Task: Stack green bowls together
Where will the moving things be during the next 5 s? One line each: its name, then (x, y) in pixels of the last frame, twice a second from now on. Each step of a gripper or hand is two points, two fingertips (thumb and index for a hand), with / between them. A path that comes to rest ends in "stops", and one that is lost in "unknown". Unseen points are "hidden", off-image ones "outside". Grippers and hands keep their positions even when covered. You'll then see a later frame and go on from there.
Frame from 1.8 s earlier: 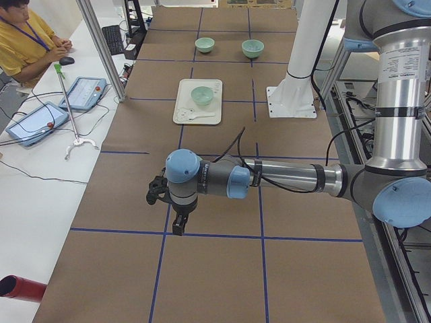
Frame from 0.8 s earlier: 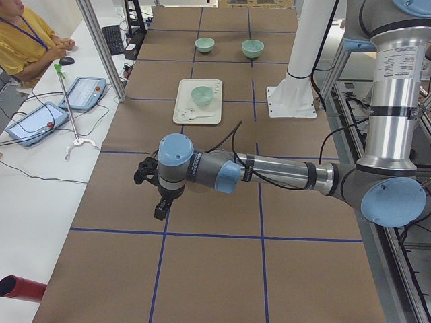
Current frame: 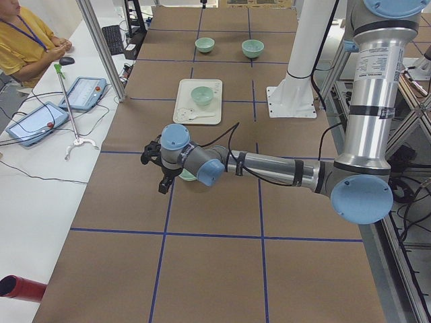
light green bowl: (190, 171) (190, 171) (190, 171) (190, 170) (189, 158) (185, 134) (180, 106) (197, 87) (199, 91) (201, 95) (202, 95)
left gripper: (162, 193)/(165, 188) (173, 188)/(175, 183) (185, 184)/(186, 179) (191, 182)/(191, 178) (190, 170)/(190, 167) (185, 145)/(186, 143) (181, 117)/(181, 114) (197, 96)/(198, 93) (199, 99)/(200, 97) (201, 103)/(201, 100) (196, 106)/(197, 103)
human hand on the left: (62, 46)/(67, 48) (59, 44)/(64, 43) (59, 44)/(64, 45) (34, 27)/(37, 25) (10, 10)/(10, 4) (9, 9)/(8, 3) (9, 9)/(8, 3) (49, 36)/(55, 37) (53, 41)/(58, 42) (57, 45)/(62, 46) (58, 45)/(63, 46)

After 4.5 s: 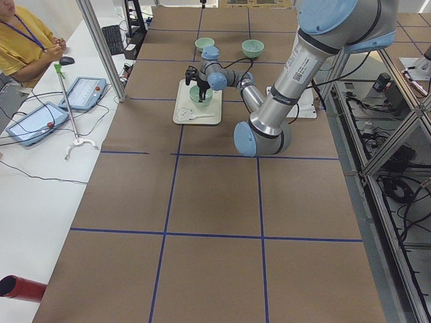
light green bowl: (205, 45) (205, 45) (205, 45) (205, 45) (205, 45) (205, 45) (205, 45) (205, 45) (204, 50) (202, 58) (201, 68)
left gripper: (201, 103)/(201, 100) (196, 106)/(197, 103) (192, 108)/(193, 105) (187, 111)/(189, 108) (160, 180)/(163, 175) (154, 214)/(158, 209) (161, 228)/(164, 223) (168, 242)/(171, 237) (171, 247)/(174, 241) stops
right gripper: (203, 9)/(203, 7) (204, 10)/(204, 8) (204, 11)/(204, 9) (204, 13)/(204, 11) (208, 20)/(208, 18) (208, 26)/(208, 24) (207, 33)/(207, 30) (206, 39)/(206, 37) (204, 46)/(204, 43) (202, 52)/(202, 50) (202, 61)/(202, 59)

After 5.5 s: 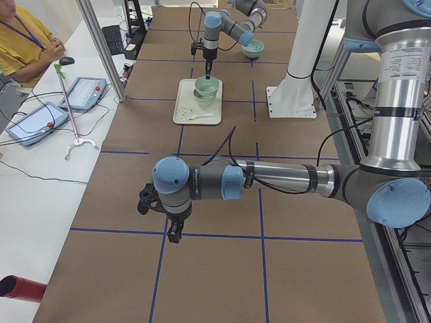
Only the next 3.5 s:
right gripper: (207, 79)/(207, 77) (207, 82)/(207, 80) (206, 83)/(206, 80) (198, 66)/(199, 64) (191, 49)/(191, 47) (184, 34)/(185, 32) outside outside
human hand on the left: (57, 43)/(61, 42) (57, 43)/(61, 42) (57, 43)/(61, 42) (57, 43)/(61, 42) (57, 43)/(61, 42) (57, 43)/(61, 42) (52, 40)/(57, 40) (46, 37)/(53, 38)
human hand on the right: (59, 40)/(63, 46) (59, 40)/(63, 46) (59, 40)/(63, 46) (59, 40)/(63, 46) (59, 40)/(63, 46) (57, 40)/(62, 45) (45, 33)/(49, 33) (33, 25)/(36, 21)

